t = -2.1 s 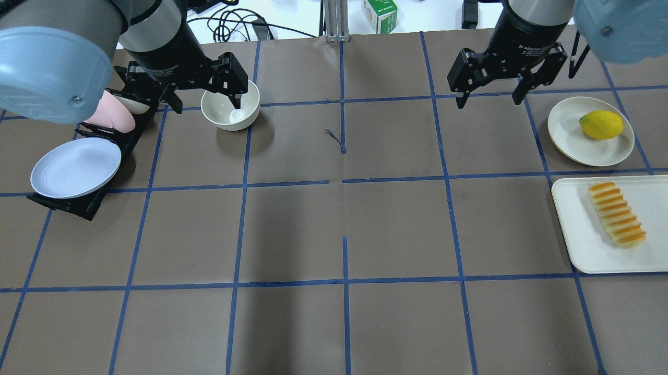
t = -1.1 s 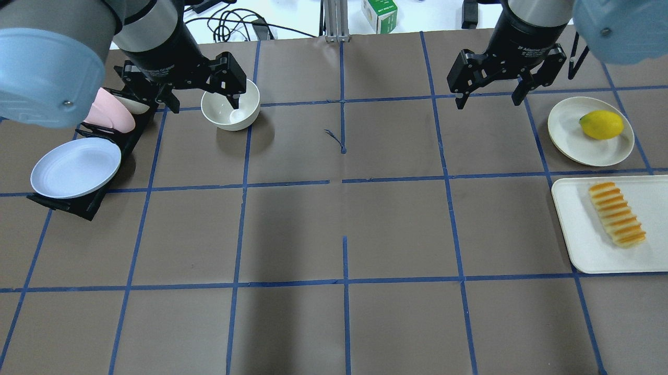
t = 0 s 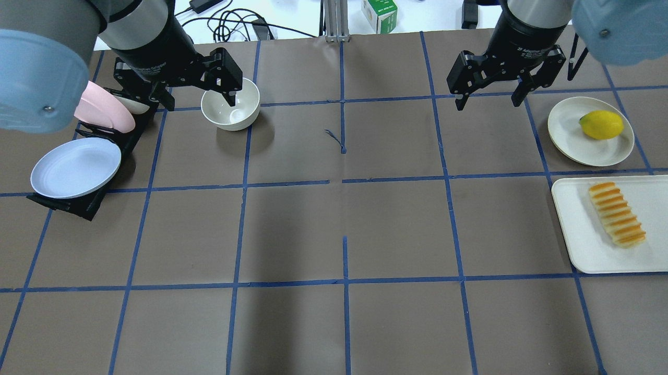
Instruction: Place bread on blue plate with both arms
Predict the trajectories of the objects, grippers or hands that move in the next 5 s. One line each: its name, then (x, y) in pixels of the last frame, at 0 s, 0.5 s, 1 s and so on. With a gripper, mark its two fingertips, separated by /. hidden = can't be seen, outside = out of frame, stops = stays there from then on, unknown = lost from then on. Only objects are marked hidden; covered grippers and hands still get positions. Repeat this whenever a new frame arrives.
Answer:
robot's left gripper: (176, 106)/(232, 100) (175, 106)/(230, 100) (175, 106)/(230, 100) (175, 106)/(231, 101) (151, 103)/(206, 96) (39, 123)/(90, 101) outside/(33, 142) (6, 179)/(36, 158) (28, 190)/(46, 178) (37, 188)/(38, 187) (28, 186)/(28, 185)
robot's right gripper: (460, 106)/(511, 104) (463, 110)/(514, 107) (510, 128)/(558, 125) (579, 168)/(624, 163) (606, 198)/(646, 188) (608, 209)/(644, 199) (605, 214)/(640, 204) (599, 218)/(633, 209) (600, 218)/(628, 211) (610, 214)/(615, 213) (609, 205)/(614, 204)

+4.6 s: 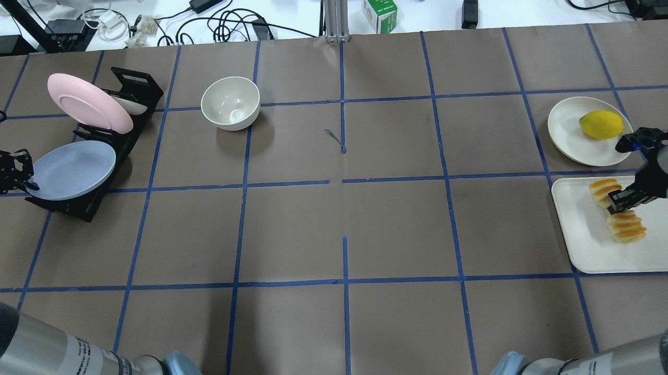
blue plate: (70, 171) (71, 170) (72, 170) (72, 170) (75, 168) (72, 166) (83, 162) (105, 156) (165, 149) (259, 129) (321, 142)
ridged bread loaf: (618, 210) (611, 202) (604, 193) (605, 185) (608, 182) (608, 181) (603, 178) (594, 170) (573, 147) (559, 142) (538, 146)
robot's left gripper: (35, 188)/(36, 188) (23, 184)/(24, 184) (18, 180)/(18, 180) (23, 184)/(34, 176) (39, 183)/(39, 183) (31, 177)/(31, 177) (34, 178)/(34, 178) (60, 170)/(60, 170) (124, 163)/(124, 163) (228, 132)/(228, 132) (286, 147)/(286, 147)
robot's right gripper: (611, 212)/(616, 211) (607, 202)/(612, 201) (596, 194)/(601, 193) (599, 186)/(604, 185) (601, 183)/(607, 183) (601, 183)/(606, 182) (601, 182)/(606, 182) (586, 173)/(591, 172) (567, 150)/(573, 150) (554, 144)/(560, 144) (532, 148)/(538, 148)

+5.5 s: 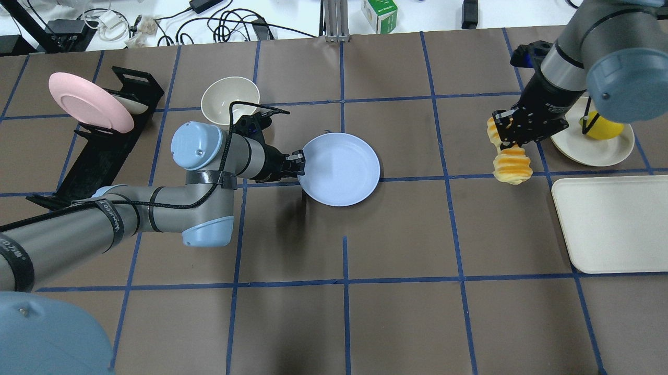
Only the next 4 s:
ridged bread loaf: (508, 150) (461, 155) (414, 160) (373, 166) (356, 175) stops
robot's left gripper: (301, 167)/(303, 166) (283, 167)/(308, 157) (241, 148)/(282, 138) (197, 121)/(247, 117) (187, 114)/(240, 111) stops
robot's right gripper: (501, 151)/(506, 152) (447, 151)/(452, 151) (408, 151)/(413, 152) (368, 162)/(373, 162) (350, 173)/(355, 174) (332, 165)/(366, 170) (335, 145)/(372, 150) (396, 125)/(437, 126) (448, 110)/(499, 108)

